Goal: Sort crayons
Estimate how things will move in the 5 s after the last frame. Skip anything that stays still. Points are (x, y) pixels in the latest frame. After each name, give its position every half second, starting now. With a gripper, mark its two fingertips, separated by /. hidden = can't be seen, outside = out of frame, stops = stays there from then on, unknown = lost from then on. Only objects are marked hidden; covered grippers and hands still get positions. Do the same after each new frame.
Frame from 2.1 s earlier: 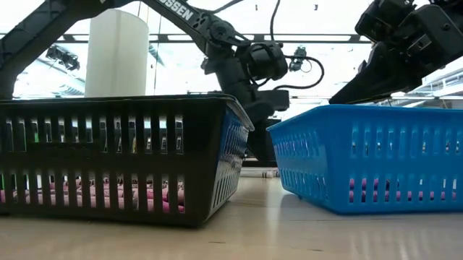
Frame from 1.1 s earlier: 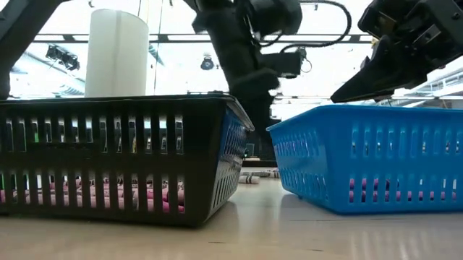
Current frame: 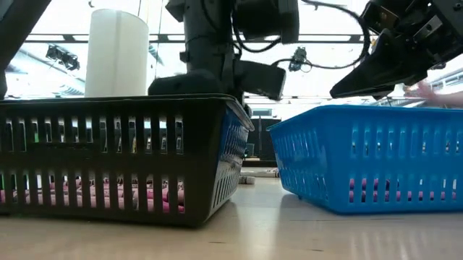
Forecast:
gray-wrapped crayon: (239, 180) (236, 180) (236, 180) (234, 180) (228, 180) hidden hidden (18, 26) hidden hidden hidden
robot's left gripper: (223, 176)/(214, 181) (219, 177)/(210, 182) (218, 168)/(209, 172) (211, 182)/(207, 183) (198, 166)/(198, 166) (164, 94)/(163, 94) (95, 40)/(93, 39) outside outside outside (83, 102)/(63, 107)
robot's right gripper: (333, 92)/(330, 95) (333, 92)/(330, 95) (333, 92)/(331, 96) (333, 93)/(331, 96) (337, 90)/(334, 94) (338, 88)/(335, 91) (339, 78)/(336, 83) (337, 71)/(333, 77) (336, 71)/(333, 76) (334, 72)/(331, 78) (335, 75)/(331, 80)

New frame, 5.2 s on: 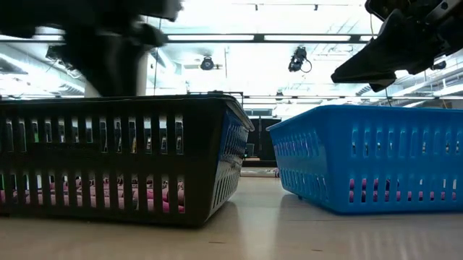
gray-wrapped crayon: (252, 174) (252, 174) (252, 174) (252, 174) (252, 174) (242, 175) hidden hidden (113, 96) (63, 90) hidden
robot's left gripper: (134, 107)/(120, 112) (231, 100)/(231, 102) (255, 138)/(256, 143) (261, 153)/(262, 159) (257, 165)/(257, 170) (248, 174)/(247, 178) (241, 179)/(241, 179) (220, 153)/(220, 153) (152, 109)/(151, 108) (69, 96)/(67, 96) outside
robot's right gripper: (335, 75)/(332, 80) (335, 76)/(332, 81) (339, 86)/(335, 89) (340, 90)/(337, 93) (341, 91)/(337, 94) (340, 89)/(336, 92) stops

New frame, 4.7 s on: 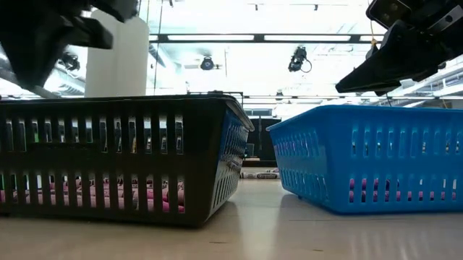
robot's left gripper: (33, 90)/(31, 89) outside outside outside (115, 82)/(107, 81) (204, 100)/(202, 100) (246, 132)/(246, 135) (261, 160)/(262, 162) (263, 179)/(263, 181) (258, 183)/(258, 183) (226, 162)/(226, 162)

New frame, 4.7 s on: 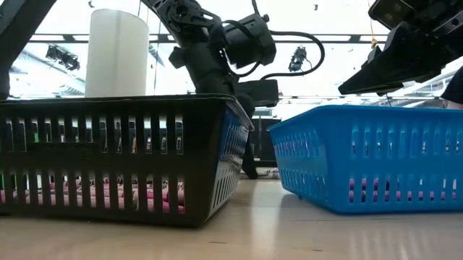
gray-wrapped crayon: (248, 176) hidden hidden (69, 85) (0, 90) hidden hidden hidden hidden hidden hidden
robot's left gripper: (251, 181)/(251, 181) (210, 152)/(210, 152) (157, 107)/(157, 107) (77, 91)/(76, 90) outside outside outside (145, 92)/(140, 98) (197, 110)/(194, 117) (218, 128)/(215, 136) (231, 112)/(229, 117)
robot's right gripper: (343, 89)/(339, 92) (343, 88)/(339, 92) (342, 87)/(338, 90) (343, 83)/(339, 87) (343, 82)/(339, 86) (324, 73)/(321, 77) (322, 92)/(319, 94) (320, 119)/(320, 120) (318, 138)/(319, 139) (312, 138)/(314, 138) (296, 143)/(299, 144)

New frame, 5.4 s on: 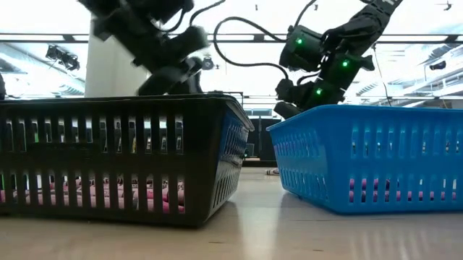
pale purple crayon: hidden hidden hidden hidden hidden hidden (346, 80) (431, 81) hidden hidden hidden
robot's left gripper: (215, 112)/(213, 117) (183, 115)/(180, 119) (176, 119)/(174, 123) (181, 108)/(176, 111) (184, 87)/(179, 84) (173, 98)/(169, 94) (175, 85)/(171, 79) (182, 81)/(179, 75) (191, 81)/(190, 75) (204, 62)/(204, 56) (209, 53)/(208, 47)
robot's right gripper: (286, 153)/(291, 153) (286, 155)/(292, 156) (290, 168)/(295, 168) (292, 170)/(294, 170) (285, 154)/(287, 154) (283, 110)/(285, 112) (312, 72)/(311, 76) (425, 86)/(420, 91) outside outside outside

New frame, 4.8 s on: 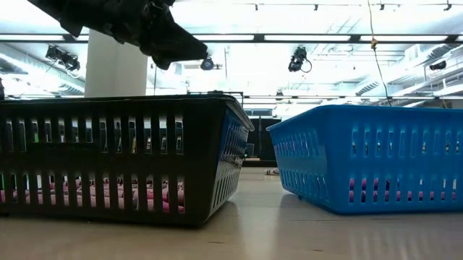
robot's left gripper: (207, 55)/(207, 49) (208, 54)/(208, 46) (208, 54)/(209, 45) (214, 34)/(214, 24) outside outside (233, 11)/(229, 5) (230, 42)/(225, 35) (229, 47)/(224, 40) stops
robot's right gripper: outside outside outside (380, 111)/(379, 113) (368, 156)/(370, 154) (330, 145)/(333, 146) (296, 128)/(296, 129) (277, 144)/(277, 143) (284, 159)/(281, 157) (285, 160)/(281, 157) (291, 171)/(284, 167)

